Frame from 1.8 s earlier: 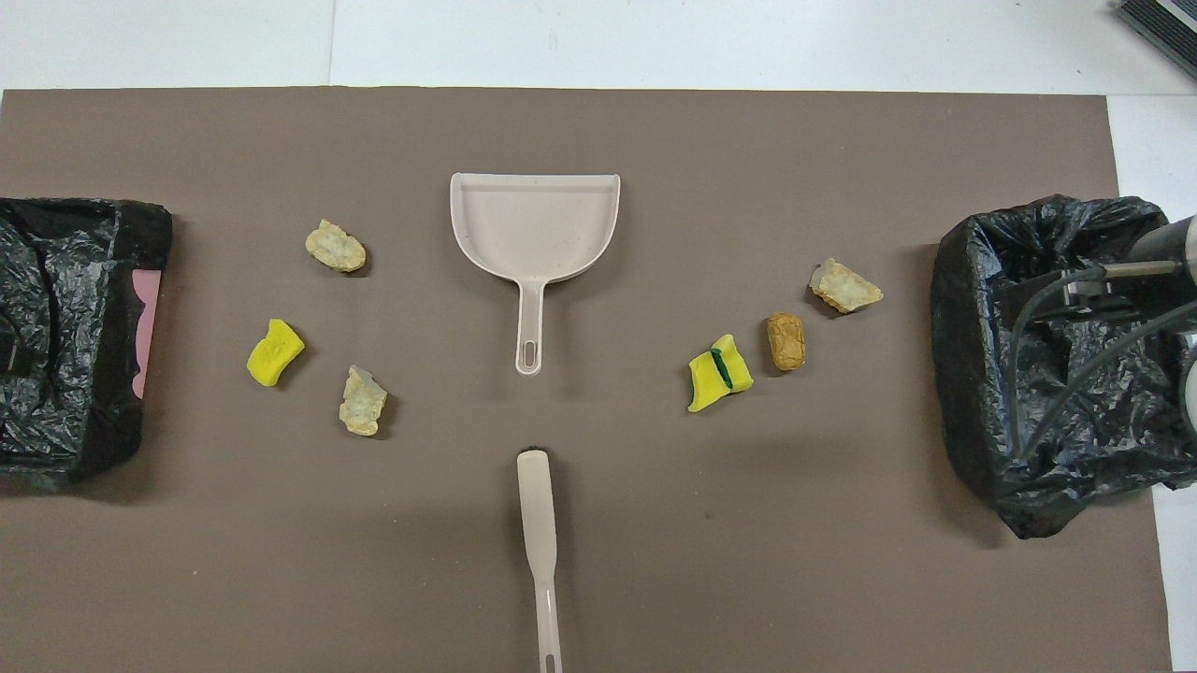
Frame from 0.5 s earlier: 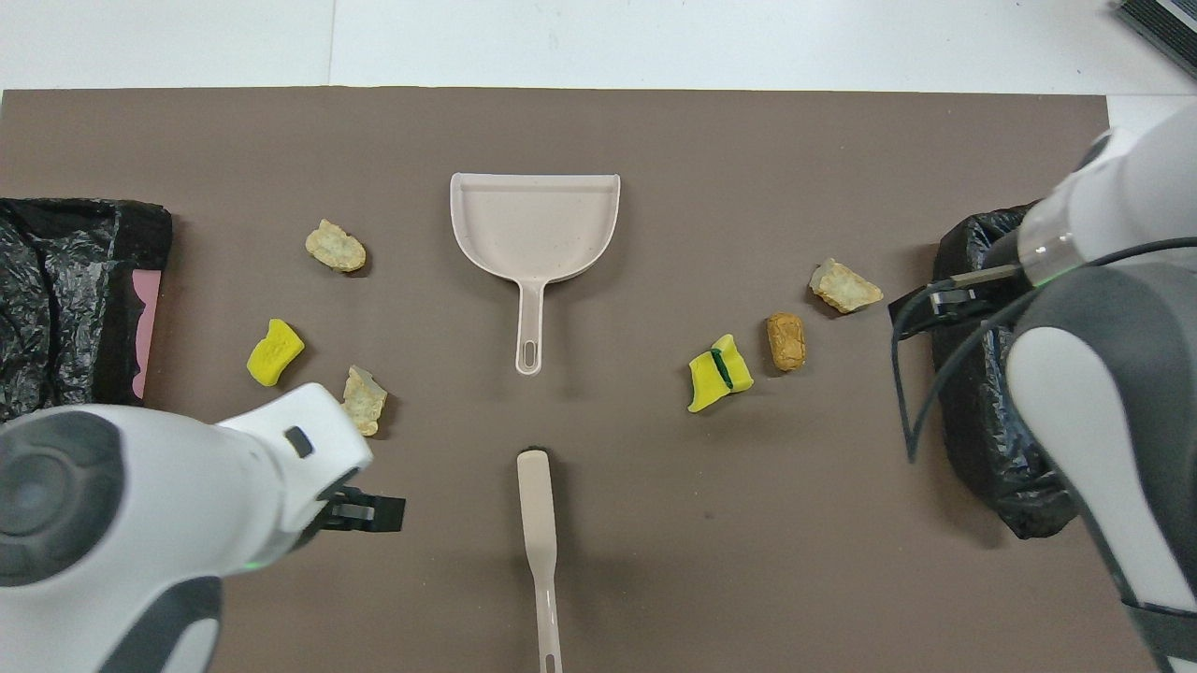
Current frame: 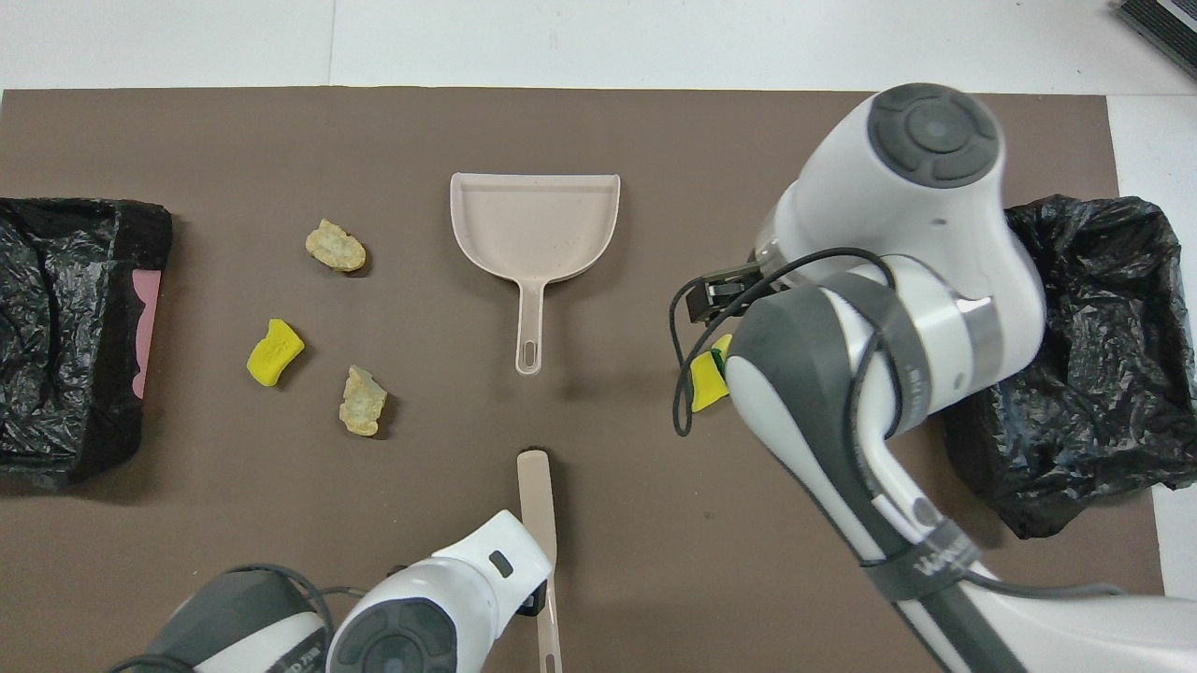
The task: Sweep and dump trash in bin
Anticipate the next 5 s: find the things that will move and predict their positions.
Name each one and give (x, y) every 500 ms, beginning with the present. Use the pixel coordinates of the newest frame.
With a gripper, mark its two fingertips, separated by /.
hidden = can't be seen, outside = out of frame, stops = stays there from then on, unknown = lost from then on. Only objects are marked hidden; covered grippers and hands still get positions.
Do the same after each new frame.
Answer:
beige dustpan: (535, 250) (535, 250) (535, 250) (535, 250) (535, 250) (535, 248) (540, 224) (569, 249) (595, 293) (604, 347) (588, 358)
beige hand brush: (541, 563) (541, 563) (541, 563) (530, 561) (464, 532) (322, 474) (220, 446) (266, 437) (295, 441) (286, 449) (291, 434)
yellow sponge piece: (275, 351) (275, 351) (275, 351) (275, 351) (275, 351) (275, 351) (275, 351) (309, 343) (333, 339) stops
robot's left gripper: (514, 578)/(434, 572) (563, 613)/(498, 612) (567, 627)/(520, 626) (555, 632)/(534, 632) (487, 601)/(466, 604) (353, 526)/(331, 534) (251, 494)/(229, 504) (285, 481)/(264, 487) (316, 489)/(295, 493) (306, 508)/(285, 515) (315, 482)/(295, 489)
robot's right gripper: (787, 302)/(709, 316) (653, 302)/(578, 310) (575, 311)/(504, 314) (554, 320)/(509, 322) (553, 319)/(517, 321) (547, 318)/(525, 319) (565, 302)/(541, 306) (651, 292)/(631, 307) (688, 308)/(680, 331) (695, 324)/(697, 348) (673, 333)/(674, 356)

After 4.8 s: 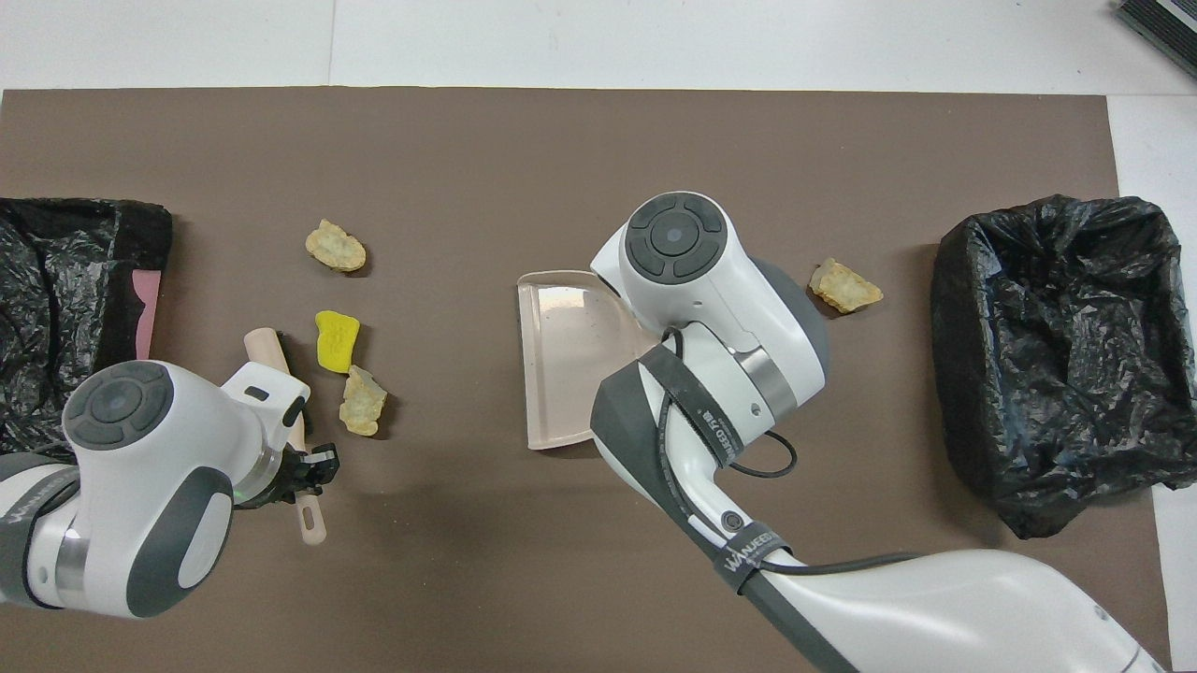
beige dustpan: (597, 357) (573, 360) (566, 359) (562, 359) (560, 358) (560, 357) (571, 352) (572, 355) (558, 357) (549, 353) (539, 348)
beige hand brush: (286, 436) (298, 432) (354, 433) (433, 445) (433, 414) (420, 375) (288, 313) (247, 306) (317, 327) (371, 357) (422, 386)
yellow sponge piece: (337, 340) (337, 340) (385, 340) (463, 349) (513, 345) (558, 340) (569, 335) (572, 338) (557, 342) stops
pale bread chunk with orange crust: (363, 400) (363, 400) (401, 402) (474, 410) (508, 400) (535, 389) (543, 382) (544, 385) (530, 387) (519, 385) (508, 383)
pale rounded bread chunk: (337, 247) (337, 247) (337, 247) (337, 247) (337, 247) (337, 247) (337, 247) (337, 247) (394, 266) (446, 299) (497, 333)
robot's left gripper: (312, 484)/(292, 492) (319, 482)/(298, 488) (364, 487)/(344, 491) (448, 500)/(428, 502) (526, 494)/(505, 494) (436, 434)/(416, 437) (275, 371)/(253, 369) (220, 361)/(199, 358) (295, 383)/(277, 376) (383, 427)/(365, 418) (414, 445)/(396, 438)
robot's right gripper: (682, 328)/(684, 351) (654, 342)/(654, 365) (651, 342)/(650, 366) (645, 340)/(645, 364) (644, 342)/(643, 365) (644, 341)/(643, 365) (655, 339)/(653, 362) (657, 344)/(655, 367) (643, 350)/(640, 373) (626, 351)/(622, 373) (624, 351)/(619, 373)

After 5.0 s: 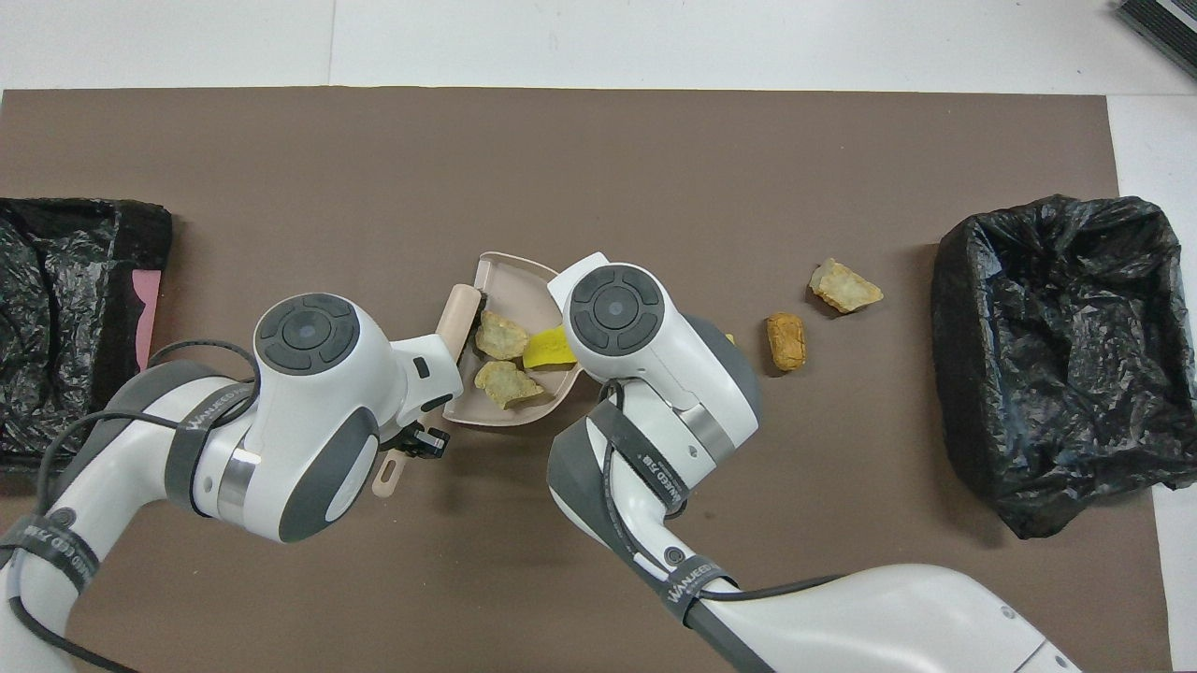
beige dustpan: (539, 348) (571, 307) (647, 273) (766, 270) (940, 279) (1100, 314) (1190, 354) (1190, 357) (1195, 355) (1190, 354) (1086, 333)
beige hand brush: (426, 389) (415, 393) (455, 463) (492, 533) (503, 565) stops
yellow sponge piece: (550, 348) (592, 308) (669, 278) (784, 270) (958, 274) (1090, 290) hidden (1163, 329) (1145, 336) hidden hidden
pale bread chunk with orange crust: (507, 383) (546, 345) (623, 320) (744, 319) (919, 329) (1083, 363) (1163, 397) (1082, 389) (1045, 385) (1045, 385) hidden
pale rounded bread chunk: (501, 336) (539, 294) (613, 265) (726, 263) (897, 271) (1059, 305) (1148, 338) (1093, 337) (1118, 342) (1118, 342) hidden
robot's left gripper: (412, 445)/(393, 438) (403, 441)/(382, 438) (464, 517)/(443, 518) (505, 595)/(484, 597) (519, 632)/(498, 634) (526, 627)/(496, 630) (542, 527)/(469, 536) (437, 366)/(355, 370) (227, 292)/(121, 279) (76, 307)/outside (68, 309)/outside
robot's right gripper: (624, 351)/(619, 373) (660, 318)/(654, 341) (751, 281)/(746, 305) (878, 263)/(877, 288) (1061, 255)/(1063, 281) outside outside outside outside outside outside

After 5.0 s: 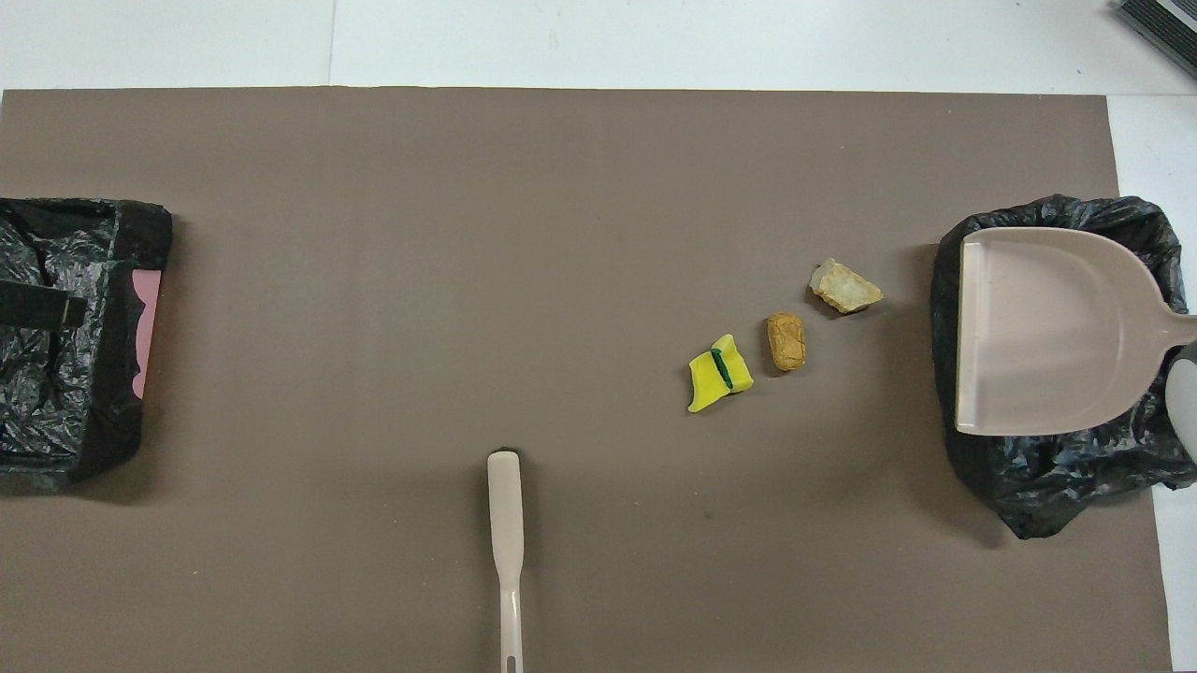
beige dustpan: (1075, 331) (890, 298) (752, 276) (660, 265) (579, 280) (526, 284) stops
robot's left gripper: (68, 310)/outside (64, 312)/outside (62, 317)/outside (60, 319)/outside (58, 324)/outside (53, 350)/outside (61, 335)/outside (203, 282)/(101, 257) (375, 260)/(290, 241) (486, 304)/(410, 290) (532, 351)/(462, 338)
robot's right gripper: outside (1016, 316)/(1009, 342) (850, 327)/(835, 347) (724, 342)/(703, 354) (599, 356)/(576, 358) (534, 364)/(508, 364) (562, 367)/(490, 366) (538, 454)/(463, 458) (535, 561)/(462, 568) (549, 624)/(486, 628) (532, 623)/(487, 626)

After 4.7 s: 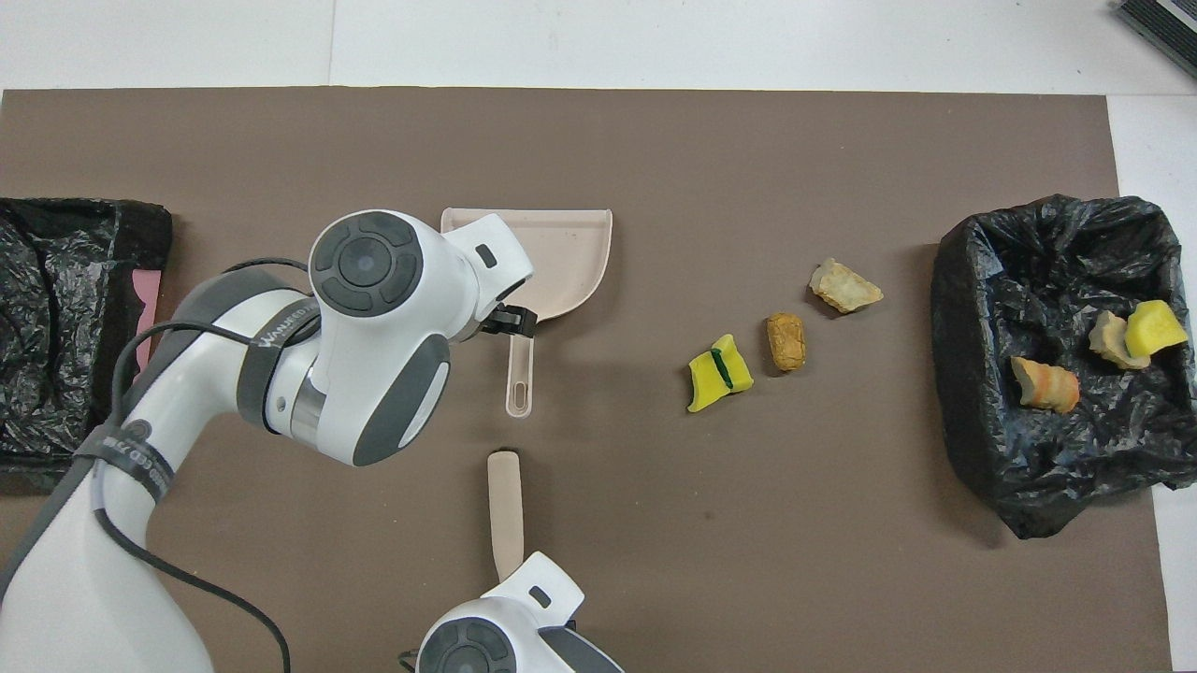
beige dustpan: (526, 286) (526, 286) (526, 286) (526, 286) (524, 275) (504, 268) (510, 306) (531, 358) (554, 401) (547, 409) (534, 399)
beige hand brush: (507, 565) (512, 559) (518, 553) (592, 504) (717, 422) (841, 364) (908, 343) (863, 355) (789, 367) (682, 402) (626, 409)
yellow and green sponge scrap: (718, 374) (718, 374) (718, 374) (718, 374) (718, 374) (718, 374) (718, 374) (718, 374) (716, 374) (598, 428) (562, 437)
brown nugget: (787, 340) (787, 340) (787, 340) (787, 340) hidden (787, 340) (787, 340) (787, 340) (749, 349) (643, 385) (584, 395)
tan bread wedge: (845, 286) (845, 286) (845, 286) (845, 286) (845, 286) (845, 286) (844, 286) (814, 281) (742, 291) (630, 330) (568, 339)
robot's left gripper: (509, 321)/(436, 307) (540, 357)/(471, 344) (546, 363)/(484, 352) (535, 365)/(490, 357) (513, 355)/(490, 351) (457, 347)/(435, 336) (436, 381)/(418, 364) (447, 421)/(433, 401) (464, 463)/(454, 441) stops
robot's right gripper: (547, 625)/(490, 629) (518, 616)/(493, 618) (527, 601)/(507, 601) (594, 560)/(573, 557) (726, 470)/(704, 468) (856, 403)/(835, 405) (928, 379)/(907, 383) (884, 390)/(865, 394) (805, 405)/(787, 409) (707, 437)/(689, 443) (634, 463)/(616, 469)

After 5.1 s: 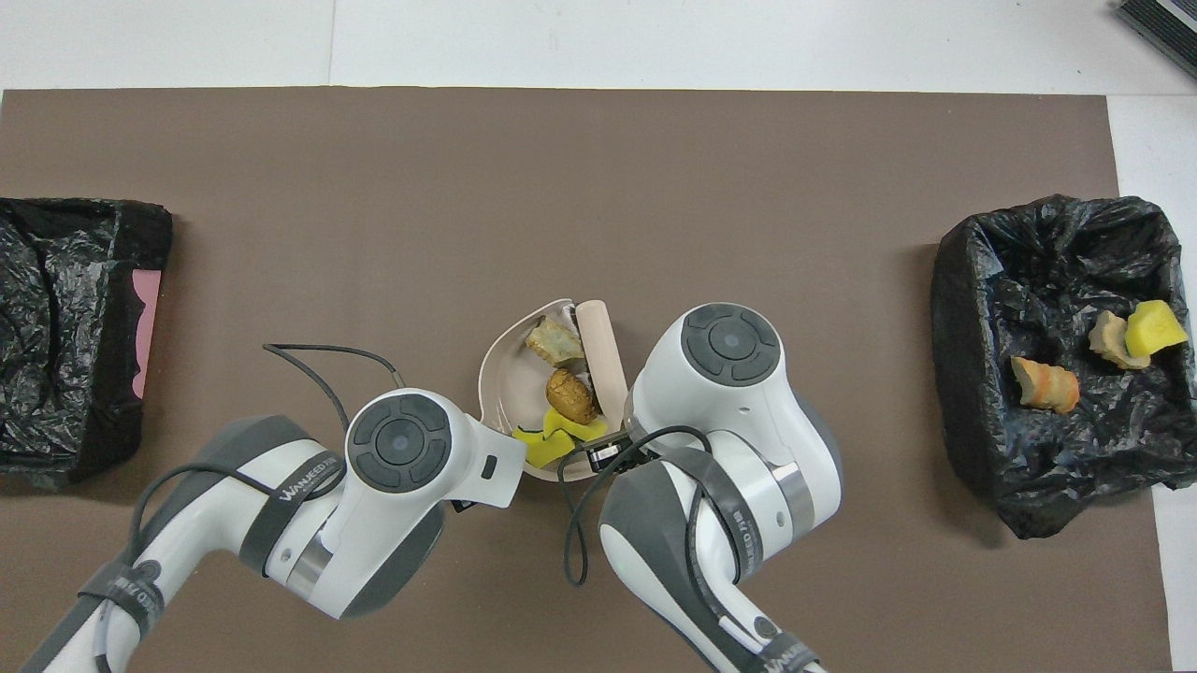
beige dustpan: (531, 396) (506, 373) (324, 334) (134, 299) (5, 315) hidden hidden hidden (34, 280) (149, 252) (282, 222)
beige hand brush: (615, 409) (658, 393) (598, 450) (551, 500) (542, 522) stops
yellow and green sponge scrap: (557, 437) (532, 417) (357, 385) (169, 357) (9, 359) hidden hidden (6, 400) (20, 398) (30, 396) hidden
brown nugget: (572, 396) (544, 373) (367, 335) (172, 302) (5, 302) hidden (30, 346) (29, 350) (23, 356) hidden hidden
tan bread wedge: (556, 340) (523, 322) (343, 280) (144, 249) hidden hidden (8, 303) (8, 303) hidden hidden hidden
robot's left gripper: (453, 461)/(443, 439) (415, 424)/(407, 402) (254, 378)/(246, 353) outside outside outside outside outside outside (44, 336)/(17, 317) (264, 316)/(235, 307)
robot's right gripper: (640, 459)/(622, 464) (689, 440)/(670, 444) (651, 485)/(631, 488) (561, 547)/(542, 549) (567, 560)/(522, 563) (607, 505)/(531, 506) (744, 397)/(660, 412) (905, 311)/(819, 335) (1011, 296)/(919, 309) (1066, 294)/(970, 300) (1127, 298)/(1028, 295)

